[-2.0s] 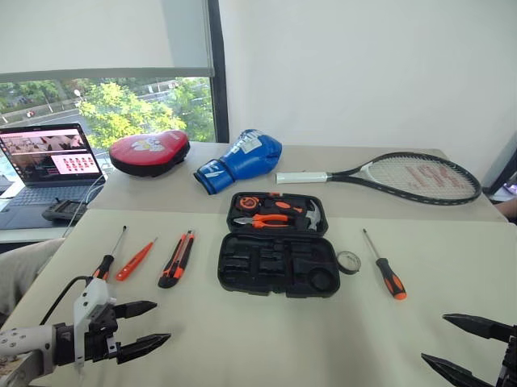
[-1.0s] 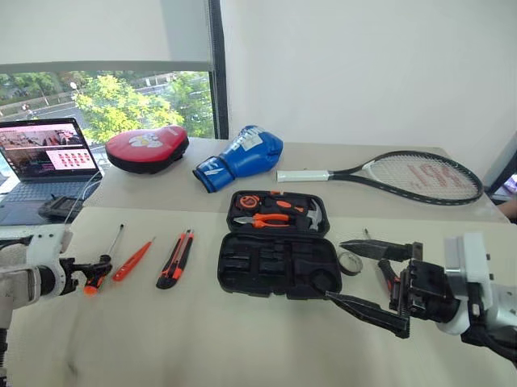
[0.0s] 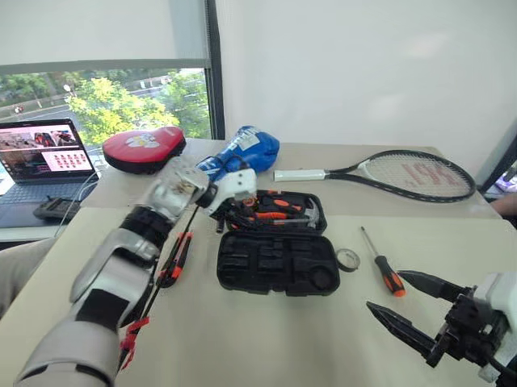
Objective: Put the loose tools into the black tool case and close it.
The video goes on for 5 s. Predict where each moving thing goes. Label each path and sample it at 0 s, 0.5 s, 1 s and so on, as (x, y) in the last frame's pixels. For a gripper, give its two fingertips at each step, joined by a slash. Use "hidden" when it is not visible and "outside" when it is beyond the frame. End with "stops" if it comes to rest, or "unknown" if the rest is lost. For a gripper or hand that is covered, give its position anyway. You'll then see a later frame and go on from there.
black and orange flathead screwdriver: (262, 222) (266, 240) (267, 236) (269, 237) (267, 239) (270, 243) (267, 242) (266, 242) (264, 242) (256, 240) (256, 240)
black and orange Phillips screwdriver: (383, 263) (388, 264) (392, 265) (392, 265) (389, 265) (390, 270) (388, 268) (388, 266) (380, 263) (290, 244) (278, 250)
orange voltage tester pen: hidden hidden hidden (141, 256) (141, 257) (145, 260) (138, 260) hidden (135, 260) (126, 261) (126, 262)
orange and black utility knife: (174, 260) (178, 258) (183, 256) hidden (183, 256) (187, 260) hidden hidden hidden (169, 261) (169, 262)
left gripper: (250, 221)/(247, 227) (254, 237)/(250, 244) (258, 233)/(254, 239) (275, 226)/(272, 230) (267, 233)/(264, 237) (268, 237)/(266, 241) (273, 231)/(272, 241) (246, 246)/(256, 282) (247, 259)/(256, 298) (212, 251)/(221, 288) (200, 253)/(210, 288)
right gripper: (397, 272)/(366, 302) (402, 268)/(367, 297) (397, 266)/(362, 294) (395, 267)/(359, 295) (392, 264)/(357, 292) (390, 259)/(355, 286) (385, 246)/(359, 268) (376, 258)/(385, 272) (377, 262)/(380, 272) (300, 241)/(300, 251) (291, 245)/(288, 253)

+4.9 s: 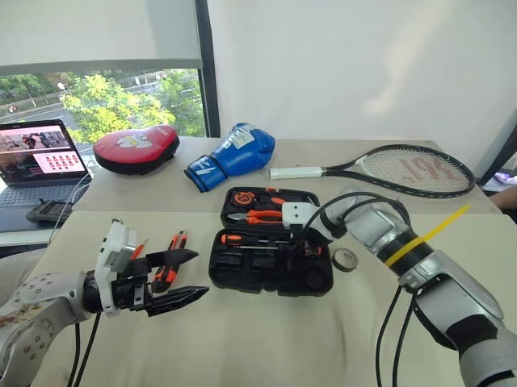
black and orange flathead screwdriver: (257, 240) (250, 241) (252, 241) (250, 242) (253, 243) (256, 243) (258, 243) (266, 242) (268, 242) stops
black and orange Phillips screwdriver: (279, 249) (273, 252) (274, 251) (271, 253) (274, 253) (277, 253) (279, 253) (288, 253) stops
orange voltage tester pen: (128, 261) (121, 264) (123, 262) (121, 263) (125, 262) (126, 262) (141, 255) (216, 228) (245, 246) (257, 252) (256, 251)
orange and black utility knife: (170, 261) (165, 263) (166, 261) (164, 263) (168, 262) (170, 261) (172, 260) (181, 257) stops
roll of black tape: (345, 260) (338, 257) (339, 257) (336, 259) (340, 260) (344, 260) (346, 261) (354, 263) stops
black tool case: (271, 243) (263, 244) (264, 244) (262, 245) (266, 245) (268, 245) (270, 245) (279, 245) stops
left gripper: (200, 254)/(209, 288) (200, 252)/(211, 286) (199, 246)/(211, 279) (197, 245)/(210, 277) (152, 237)/(176, 254) (124, 244)/(147, 254) (140, 252)/(146, 256) (212, 224)/(215, 233) (241, 242)/(239, 250) (256, 246)/(253, 255) (265, 238)/(260, 250)
right gripper: (292, 245)/(289, 253) (287, 246)/(284, 255) (281, 236)/(297, 257) (280, 248)/(283, 256) (282, 240)/(276, 254) (317, 230)/(302, 270) (326, 238)/(311, 278) (342, 255)/(325, 296) (376, 274)/(352, 314) (387, 282)/(360, 322) (385, 283)/(359, 323)

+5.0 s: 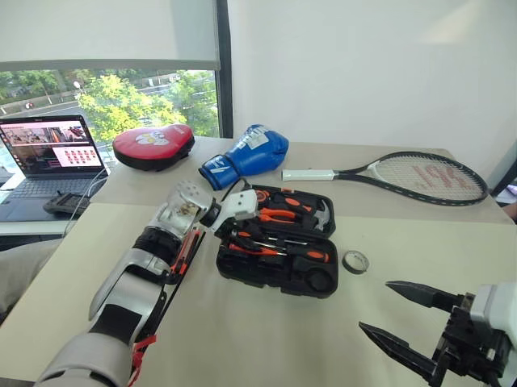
orange and black utility knife: (184, 256) (185, 256) (183, 257) (183, 257) (180, 255) (243, 244) (258, 262) (260, 271) (261, 272) (261, 270) (263, 268)
left gripper: (265, 238)/(260, 250) (269, 235)/(266, 238) (262, 251)/(259, 254) (200, 242)/(218, 247) (173, 251)/(191, 256) (235, 244)/(240, 258) (251, 255)/(246, 269) (265, 249)/(260, 276) (272, 245)/(269, 255) (261, 249)/(256, 259) (256, 241)/(250, 262)
right gripper: (385, 283)/(359, 323) (379, 276)/(353, 316) (380, 277)/(354, 317) (369, 268)/(346, 307) (363, 269)/(342, 308) (368, 279)/(346, 318) (382, 292)/(356, 332) (384, 290)/(357, 331) (387, 262)/(373, 305) (382, 250)/(373, 294) (372, 254)/(365, 300)

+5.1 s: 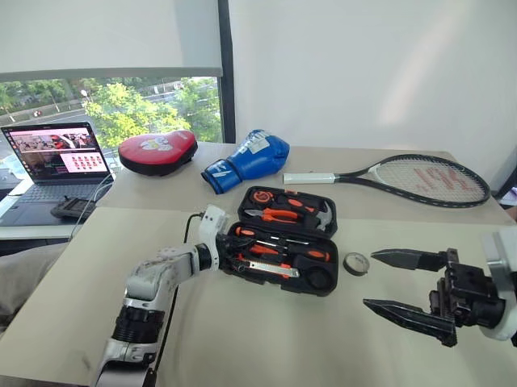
black and orange flathead screwdriver: (271, 237) (269, 239) (267, 239) (267, 239) (265, 238) (264, 238) (264, 238) (266, 239) (266, 239) (263, 238) (258, 238)
black and orange Phillips screwdriver: (291, 250) (288, 252) (287, 251) (287, 251) (285, 251) (284, 251) (284, 251) (285, 251) (285, 251) (283, 250) (279, 249)
orange voltage tester pen: (258, 249) (256, 251) (254, 251) (254, 251) (251, 251) (250, 251) (250, 251) (252, 251) (252, 250) (249, 249) (244, 250)
orange and black utility knife: (263, 268) (261, 270) (260, 270) (259, 270) (258, 269) (257, 269) (257, 269) (258, 269) (258, 269) (256, 269) (251, 269)
roll of black tape: (356, 264) (355, 264) (353, 264) (353, 264) (349, 263) (345, 257) (313, 270) (314, 278) (313, 278) (311, 277) (307, 277)
black tool case: (283, 241) (280, 244) (278, 244) (278, 244) (275, 243) (275, 243) (275, 243) (275, 244) (275, 243) (273, 241) (269, 240)
left gripper: (255, 239)/(249, 263) (254, 252)/(251, 256) (267, 261)/(264, 264) (263, 241)/(271, 271) (256, 240)/(271, 272) (246, 240)/(263, 271) (238, 244)/(255, 275) (233, 241)/(250, 273) (215, 210)/(235, 223) (218, 204)/(234, 209) (231, 207)/(234, 214)
right gripper: (370, 255)/(363, 301) (367, 257)/(358, 302) (376, 249)/(352, 279) (360, 253)/(345, 271) (351, 260)/(342, 273) (343, 259)/(338, 265) (314, 271)/(309, 277) (317, 280)/(310, 287) (305, 241)/(286, 252) (323, 218)/(317, 225) (327, 214)/(326, 219)

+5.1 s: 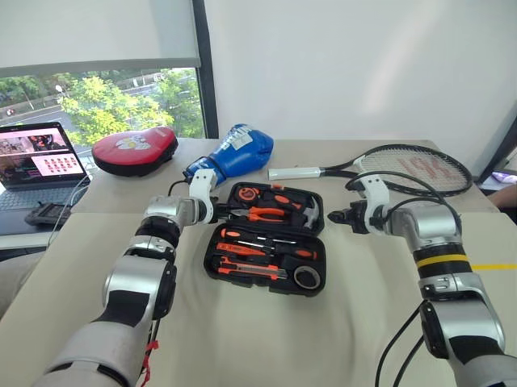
black and orange flathead screwdriver: (257, 238) (257, 238) (257, 253) (255, 276) (253, 278) (250, 278) (250, 287) hidden hidden hidden hidden
black and orange Phillips screwdriver: (278, 249) (278, 249) (280, 265) (281, 288) (279, 289) (274, 292) (274, 303) hidden hidden hidden hidden
orange voltage tester pen: (243, 250) (243, 250) (244, 269) (243, 296) (239, 297) (235, 297) (233, 305) hidden hidden hidden hidden
orange and black utility knife: (250, 269) (250, 269) (252, 291) (254, 321) (250, 322) (242, 322) (239, 331) hidden hidden hidden hidden
roll of black tape: (306, 277) (306, 277) (314, 296) (322, 322) (318, 323) (309, 332) (308, 347) hidden hidden hidden hidden
black tool case: (268, 239) (268, 239) (269, 255) (270, 277) (268, 274) (264, 282) (262, 307) (256, 311) (244, 291) (234, 262) (236, 260)
left gripper: (233, 208)/(234, 214) (233, 208)/(234, 214) (227, 223)/(227, 228) (219, 243)/(219, 248) (213, 243)/(213, 248) (202, 246)/(204, 254) (189, 259)/(194, 270) (174, 256)/(181, 265) (197, 267)/(198, 272) (192, 280)/(193, 290) (205, 264)/(210, 295)
right gripper: (328, 214)/(328, 218) (317, 217)/(317, 222) (317, 228)/(317, 233) (320, 244)/(320, 248) (324, 246)/(323, 251) (335, 262)/(330, 268) (344, 299)/(334, 308) (333, 345)/(332, 360) (297, 320)/(296, 325) (293, 258)/(291, 266) (300, 268)/(291, 286)

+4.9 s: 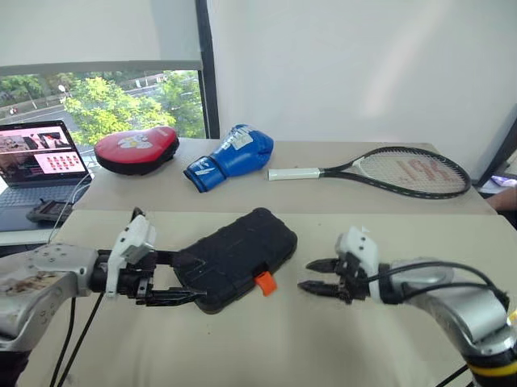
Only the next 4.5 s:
left gripper: (204, 262)/(208, 293) (213, 272)/(218, 302) (214, 274)/(218, 304) (215, 276)/(218, 305) (216, 278)/(219, 306) (217, 278)/(221, 306) (217, 278)/(221, 306) (220, 279)/(222, 307) stops
right gripper: (305, 267)/(297, 285) (277, 273)/(265, 288) (274, 276)/(262, 289) (272, 278)/(259, 290) (271, 276)/(258, 287) (269, 271)/(257, 283) (268, 269)/(256, 281) (266, 268)/(256, 278) (263, 268)/(257, 276) (258, 267)/(254, 273)

